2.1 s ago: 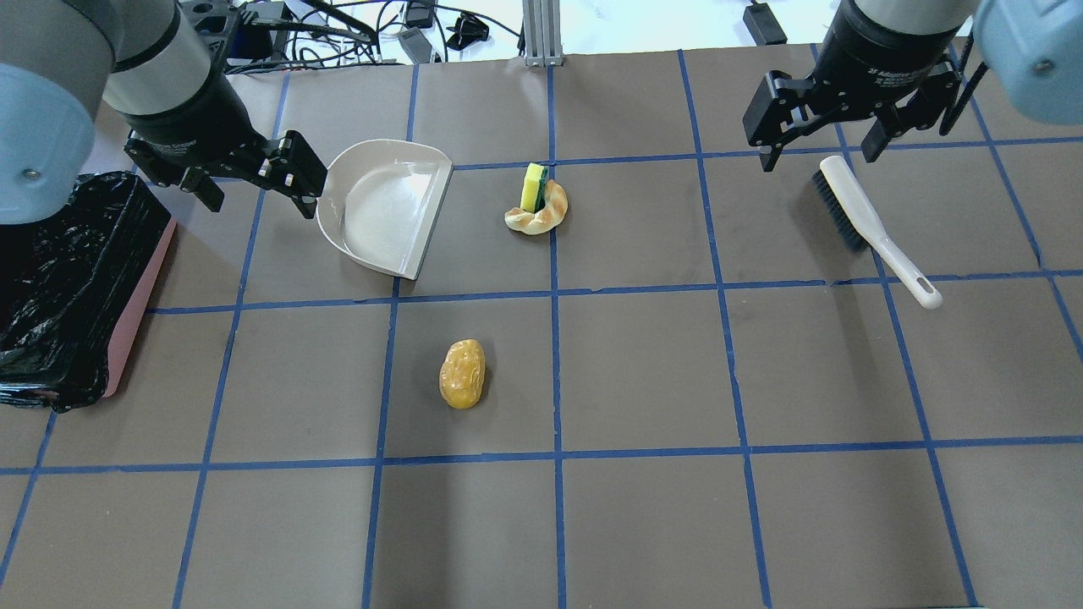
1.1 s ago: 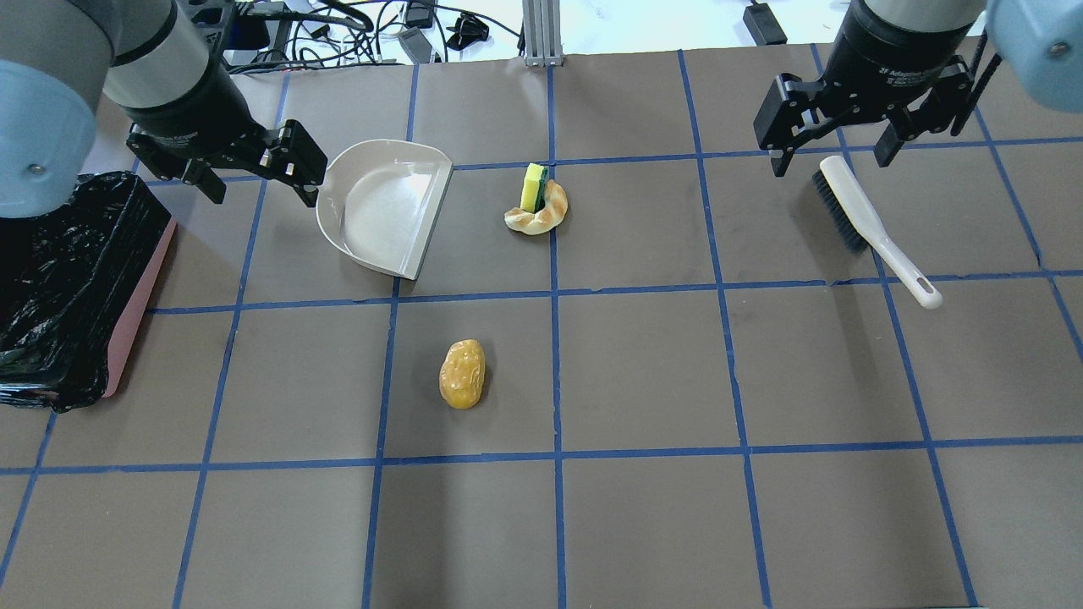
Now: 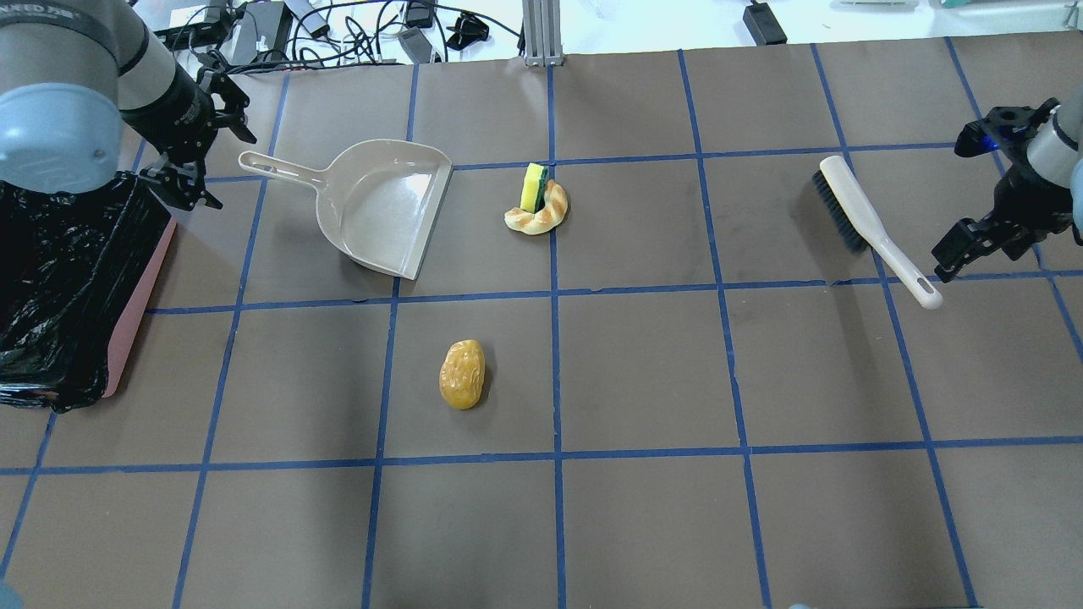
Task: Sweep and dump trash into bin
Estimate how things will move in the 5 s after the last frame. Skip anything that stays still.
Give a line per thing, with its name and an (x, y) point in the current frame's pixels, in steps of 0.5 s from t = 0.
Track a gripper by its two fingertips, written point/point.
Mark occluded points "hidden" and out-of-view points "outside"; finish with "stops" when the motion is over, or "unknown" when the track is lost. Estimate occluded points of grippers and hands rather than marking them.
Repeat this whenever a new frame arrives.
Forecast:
beige dustpan: (369, 203) (369, 203) (369, 203) (369, 203) (368, 199) (371, 190) (384, 185) (398, 181) (412, 178) (418, 182) (421, 188)
white hand brush with black bristles: (870, 225) (870, 225) (870, 225) (869, 225) (862, 224) (818, 218) (702, 212) (595, 216) (495, 225) (484, 234) (515, 244)
yellow-green sponge: (535, 186) (535, 186) (535, 186) (535, 186) (535, 186) (535, 186) (535, 186) (500, 180) (445, 170) (427, 170) (424, 173)
croissant: (540, 211) (540, 211) (540, 211) (540, 211) (540, 211) (540, 211) (540, 211) (505, 211) (449, 210) (430, 213) (427, 217)
robot's left gripper: (213, 208)/(247, 148) (252, 188)/(269, 132) (269, 184)/(281, 132) (277, 194)/(287, 144) (277, 199)/(286, 152) (279, 186)/(283, 168) (282, 176)/(285, 158) (318, 172)/(320, 153) (327, 176)/(329, 157) stops
robot's right gripper: (942, 274)/(1005, 254) (906, 281)/(965, 268) (896, 294)/(944, 284) (899, 293)/(929, 286) (907, 292)/(924, 288) (849, 290)/(867, 287) (700, 280)/(719, 281) (596, 278)/(614, 280) (489, 297)/(506, 298) (446, 286)/(465, 287) (506, 314)/(526, 317)

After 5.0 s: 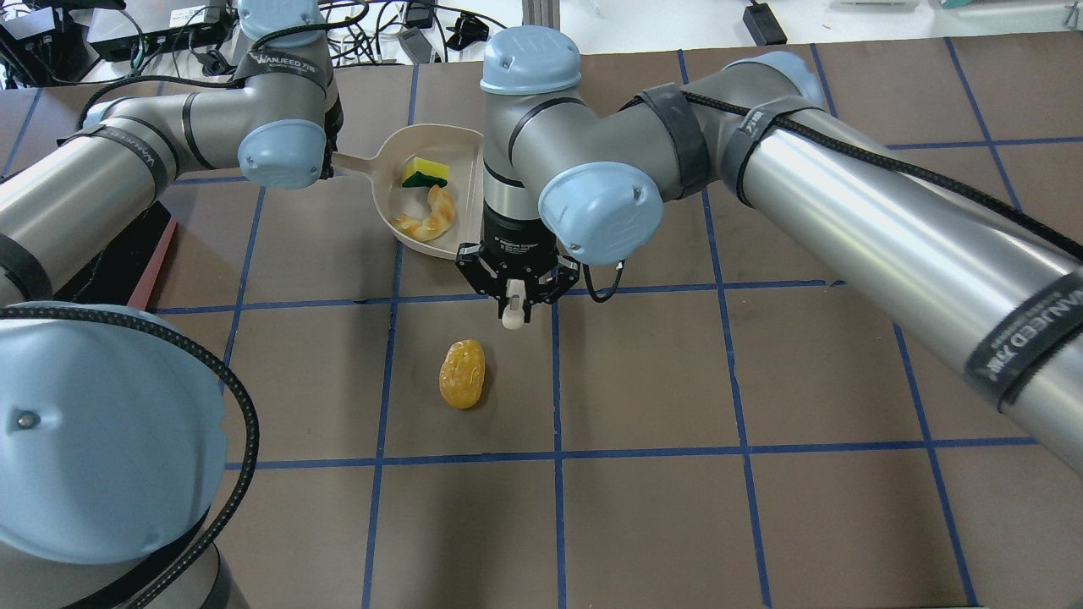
beige dustpan: (421, 188) (389, 214) (362, 267) (351, 293) (362, 315) (362, 315) (370, 321) (365, 294) (358, 263) (328, 234) (150, 212)
white hand brush with black bristles: (513, 242) (570, 348) (518, 443) (460, 440) (430, 414) (400, 396) (429, 380) (502, 340) (580, 296) (666, 252) (806, 202)
yellow-green sponge: (425, 173) (398, 195) (373, 247) (361, 274) (370, 297) (369, 294) (375, 299) (371, 270) (366, 238) (340, 206) (176, 179)
croissant: (428, 217) (396, 241) (368, 296) (356, 325) (362, 350) (360, 347) (365, 354) (363, 328) (360, 298) (333, 269) (154, 247)
yellow-brown potato: (462, 374) (462, 374) (462, 374) hidden hidden hidden (382, 328) (376, 296) (369, 260) (337, 225) (148, 201)
robot's left gripper: (328, 176)/(331, 157) (297, 188)/(304, 170) (267, 244)/(274, 225) (252, 286)/(258, 265) (261, 309)/(267, 288) (262, 308)/(268, 287) (268, 311)/(274, 290) (290, 324)/(297, 303) (272, 283)/(280, 262) (200, 203)/(207, 180) (43, 186)/(54, 162)
robot's right gripper: (505, 313)/(525, 316) (539, 405)/(559, 415) (469, 477)/(483, 493) (401, 481)/(416, 495) (383, 470)/(399, 481) (376, 469)/(397, 472) (412, 454)/(433, 455) (481, 443)/(502, 444) (582, 375)/(603, 377) (712, 306)/(734, 308) (830, 270)/(851, 271)

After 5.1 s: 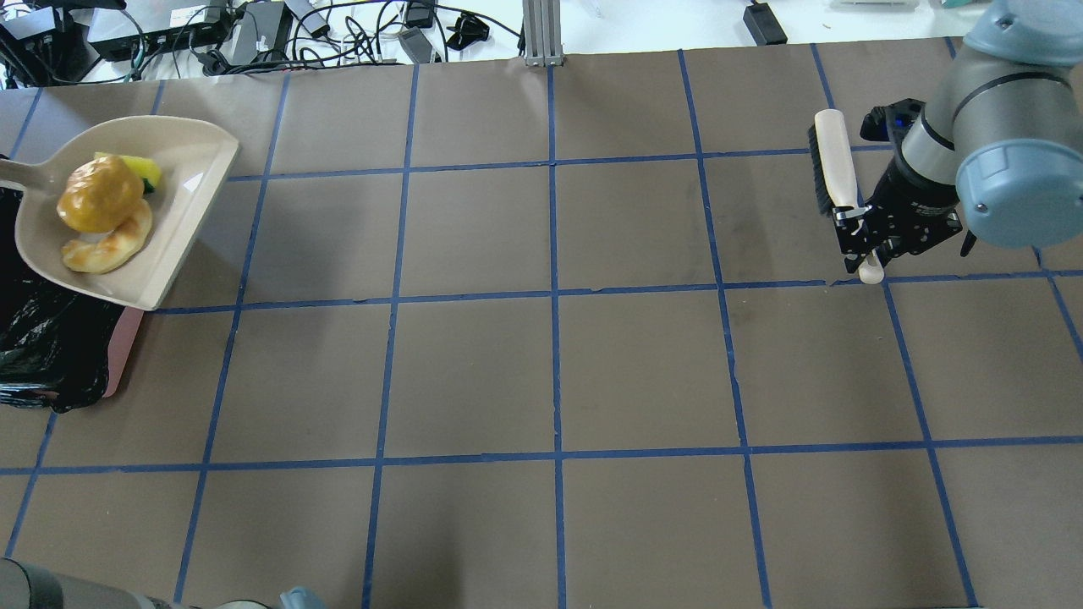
beige dustpan: (105, 206) (56, 214) (10, 220) (6, 223) (8, 211) (6, 194) (5, 185) (4, 167) (3, 153) stops
white hand brush with black bristles: (841, 189) (865, 202) (877, 218) stops
yellow-green sponge: (134, 173) (66, 180) (10, 187) (5, 190) (10, 177) (11, 165) (8, 165) (7, 162) (8, 164) (42, 199) (90, 246)
croissant: (108, 242) (41, 247) (2, 237) (0, 235) hidden (2, 216) (7, 249) (9, 300) (17, 320) stops
yellow-brown potato: (100, 195) (33, 204) (0, 215) hidden (8, 225) (39, 295) (25, 330) stops
robot's left gripper: (2, 189)/(14, 164) outside outside outside outside outside outside outside outside outside outside
robot's right gripper: (849, 266)/(870, 267) (892, 283)/(910, 283) (893, 289)/(911, 290) (887, 285)/(922, 286) (909, 261)/(979, 259) (982, 183)/(1069, 180) (936, 115)/(1034, 122) (816, 168)/(913, 179) (801, 139)/(899, 151) (774, 124)/(867, 132) (770, 141)/(862, 147)

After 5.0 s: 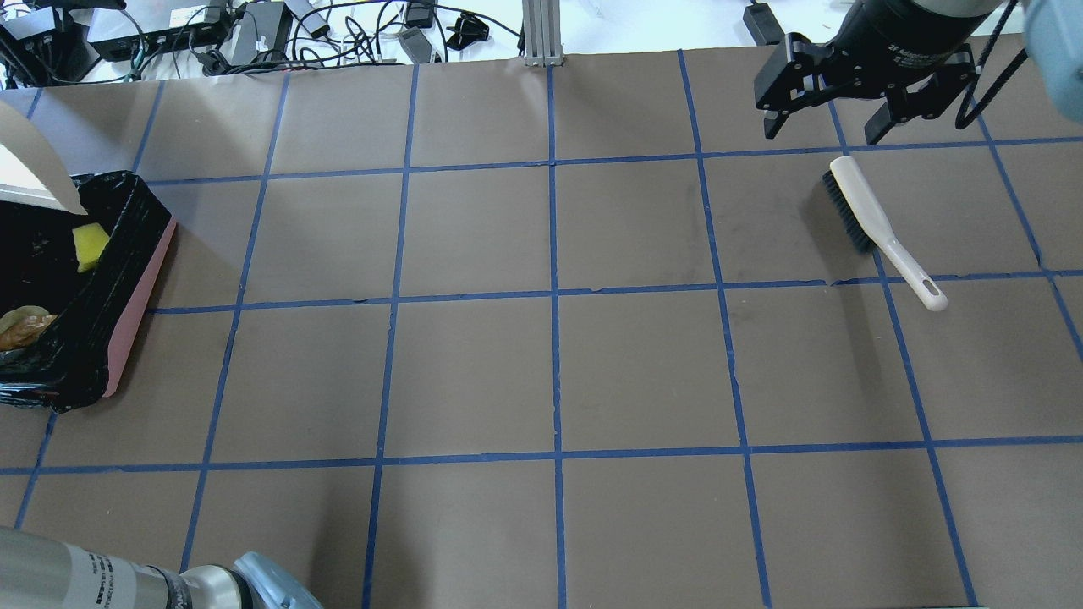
beige dustpan: (3, 156) (36, 169) (106, 166) (301, 180) (342, 192) (354, 197) (363, 199) (371, 201) stops
robot's left gripper: outside outside (60, 79)/(79, 59) (197, 143)/(206, 122) (248, 181)/(254, 162) (263, 190)/(267, 171) (273, 194)/(277, 175) (282, 194)/(286, 176) (282, 199)/(286, 181) (285, 203)/(288, 184) (285, 206)/(293, 172)
robot's right gripper: (770, 141)/(862, 147) (775, 137)/(867, 145) (772, 134)/(864, 143) (777, 136)/(868, 144) (784, 132)/(877, 141) (787, 131)/(879, 140) (786, 129)/(878, 139) (786, 121)/(878, 131) (784, 119)/(875, 130) (783, 117)/(873, 128) (790, 110)/(879, 122)

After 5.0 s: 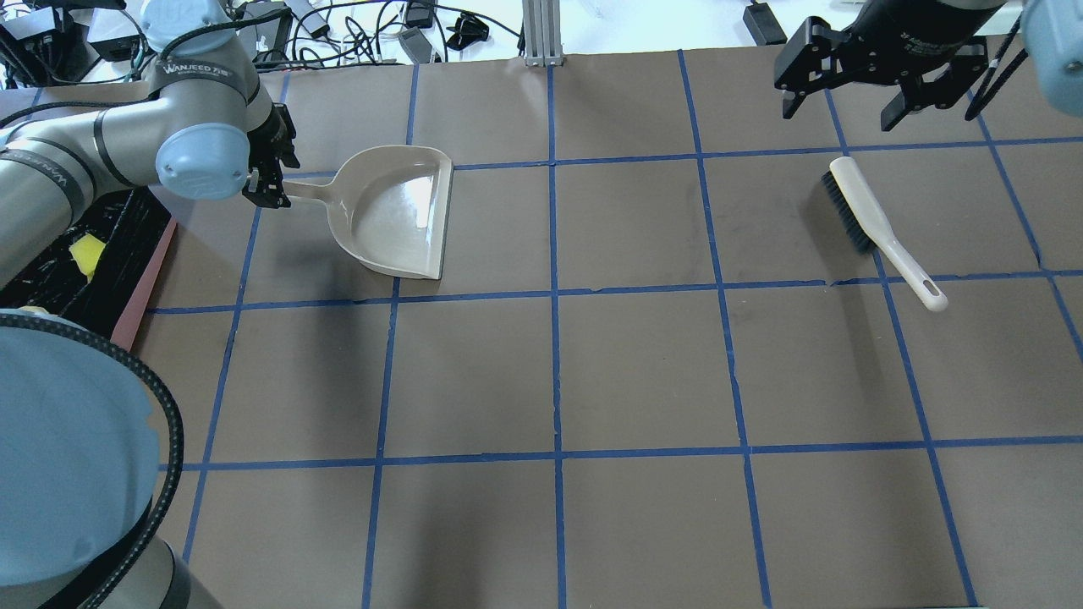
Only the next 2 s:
robot's left gripper: (285, 207)/(293, 173) (269, 164)/(298, 129) (214, 129)/(287, 108) (238, 145)/(323, 138) (279, 169)/(362, 169)

